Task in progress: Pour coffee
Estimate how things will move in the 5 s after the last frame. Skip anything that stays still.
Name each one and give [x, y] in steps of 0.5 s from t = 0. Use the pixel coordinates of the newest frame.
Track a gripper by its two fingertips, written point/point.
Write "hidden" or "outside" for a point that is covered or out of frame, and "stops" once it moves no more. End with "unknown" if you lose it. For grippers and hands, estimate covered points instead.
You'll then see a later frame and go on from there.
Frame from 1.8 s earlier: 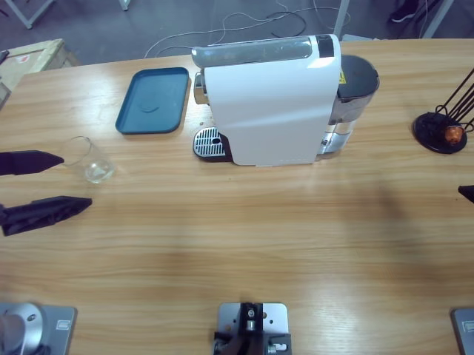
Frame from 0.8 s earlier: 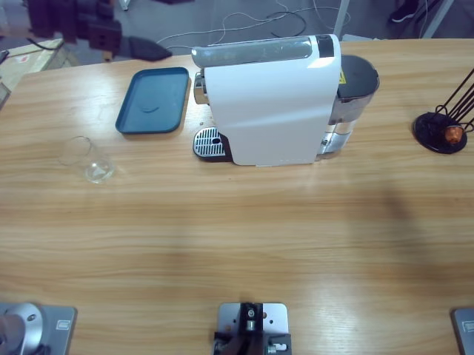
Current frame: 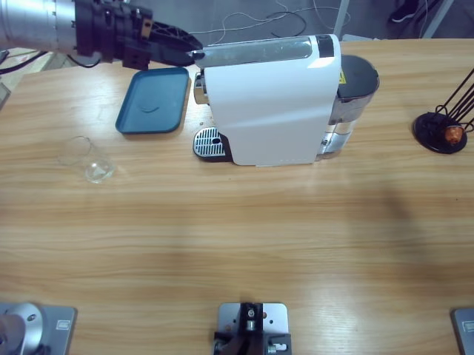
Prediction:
silver coffee machine lever: [252, 52] [295, 27] [310, 18] stops
orange coffee capsule: [454, 135] [454, 135] [454, 135] [454, 135] [454, 135] [454, 135] [454, 135] [454, 135] [457, 132] [473, 113] hidden
left gripper: [203, 47]/[196, 61] outside [174, 80]/[181, 87] [150, 88]/[166, 106] [109, 102]/[140, 136] [95, 108]/[133, 148] [96, 107]/[135, 148] [96, 107]/[135, 148] [97, 109]/[135, 150] [100, 113]/[138, 152] [103, 118]/[140, 157]
right gripper: outside outside outside outside [434, 132]/[463, 124] [437, 134]/[464, 125] [441, 138]/[465, 128] [444, 137]/[457, 129] [448, 132]/[458, 126] [466, 117]/[473, 109] outside

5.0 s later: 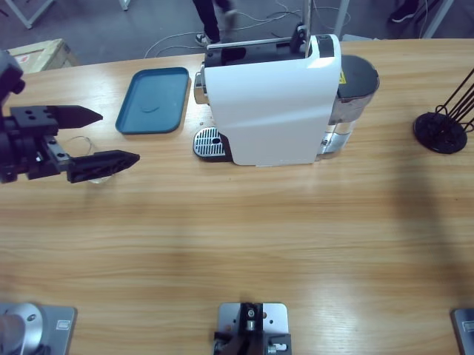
silver coffee machine lever: [308, 18] [308, 18] [308, 18] [308, 18] [308, 18] [308, 18] [308, 18] [305, 18] [279, 18] [253, 37] [249, 44]
orange coffee capsule: hidden [442, 36] [312, 40] [211, 43] [224, 44] hidden hidden hidden hidden hidden hidden
left gripper: [103, 118]/[140, 157] [94, 116]/[131, 156] [85, 119]/[123, 160] [79, 122]/[117, 164] [81, 128]/[118, 169] [83, 133]/[119, 174] [79, 132]/[115, 173] [75, 130]/[112, 172] [75, 132]/[112, 173] [73, 137]/[108, 180] [71, 137]/[107, 179]
right gripper: outside [427, 58]/[444, 40] [309, 59]/[318, 42] [216, 60]/[220, 45] [222, 63]/[229, 42] [210, 66]/[229, 17] [291, 65]/[333, 14] outside outside [210, 33]/[210, 24] [210, 36]/[210, 27]

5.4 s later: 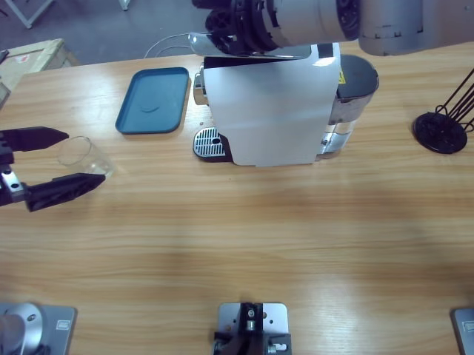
clear glass cup: [86, 160] [86, 160] [86, 160] [86, 160] [86, 160] [86, 160] [100, 158] [126, 153] [165, 137] [186, 130] [194, 130]
left gripper: [70, 136]/[106, 177] [68, 136]/[105, 177] [62, 137]/[101, 172] [49, 143]/[90, 159] [52, 150]/[88, 151] [69, 154]/[103, 154] [90, 153]/[121, 160] [116, 146]/[143, 163] [161, 129]/[178, 151] [185, 120]/[197, 146] [195, 117]/[205, 144]
right gripper: [211, 40]/[210, 31] [217, 46]/[216, 37] [234, 52]/[232, 35] [290, 100]/[307, 63] [351, 178]/[400, 126] [354, 185]/[405, 135] [371, 186]/[422, 136] [401, 187]/[447, 136] [443, 189]/[466, 139] [459, 188]/[473, 139] [459, 185]/[473, 138]

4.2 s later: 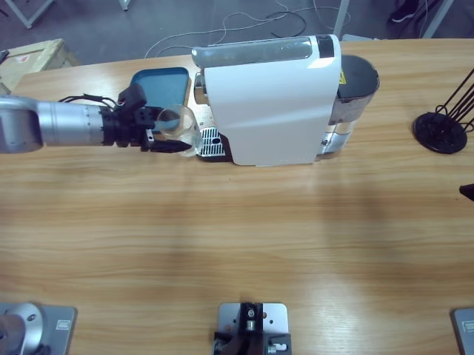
clear glass cup: [181, 130] [189, 130] [197, 130] [201, 129] stops
left gripper: [179, 122]/[192, 146] [189, 119]/[200, 145] [198, 115]/[208, 144] [192, 119]/[202, 155] [134, 131]/[160, 164] [123, 127]/[153, 160] [124, 127]/[154, 159] [125, 128]/[155, 160] [127, 130]/[157, 162] stops
right gripper: [459, 189]/[473, 141] [459, 187]/[473, 139] [459, 184]/[473, 137] [458, 181]/[473, 134] outside [318, 16]/[321, 11] [323, 23]/[326, 19] [326, 31]/[329, 26] [323, 35]/[326, 32] outside [296, 16]/[300, 12]

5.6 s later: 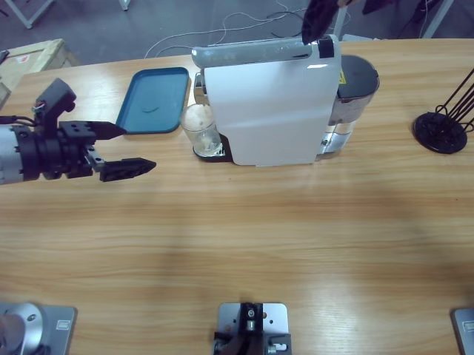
left gripper: [127, 132]/[157, 163] [127, 132]/[157, 164] [125, 133]/[156, 165] [116, 145]/[144, 180] [113, 144]/[142, 179] [113, 144]/[142, 179] [113, 144]/[142, 179] [117, 146]/[146, 180] [133, 105]/[163, 136] [160, 104]/[186, 136] [186, 104]/[209, 136]
right gripper: [304, 44]/[308, 41] [305, 47]/[309, 43] [326, 40]/[330, 34] [386, 170]/[435, 126] [407, 202]/[453, 157] [407, 202]/[452, 156] [412, 199]/[456, 151] [412, 199]/[456, 151] [401, 209]/[442, 158] [399, 208]/[440, 158] [396, 207]/[437, 158]

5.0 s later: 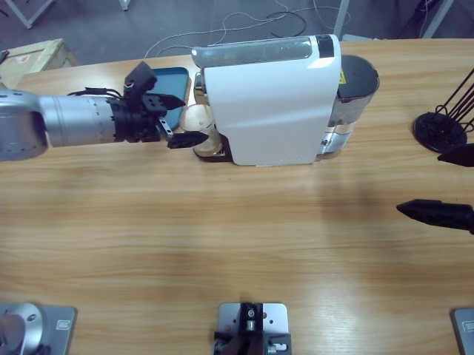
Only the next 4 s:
clear glass cup: [201, 129] [201, 130] [201, 131] [145, 98] [144, 91] stops
left gripper: [186, 104]/[209, 136] [195, 112]/[216, 143] [197, 117]/[216, 141] [132, 87]/[159, 102] [134, 82]/[158, 91] [129, 79]/[152, 85] [112, 80]/[139, 88] [89, 124]/[118, 143] [73, 167]/[101, 197]
right gripper: [396, 207]/[437, 158] [397, 205]/[438, 157] [397, 204]/[439, 157] [397, 204]/[439, 157] [395, 203]/[438, 157] [395, 202]/[438, 156] [397, 201]/[440, 155] [413, 202]/[456, 154] [428, 204]/[472, 154]

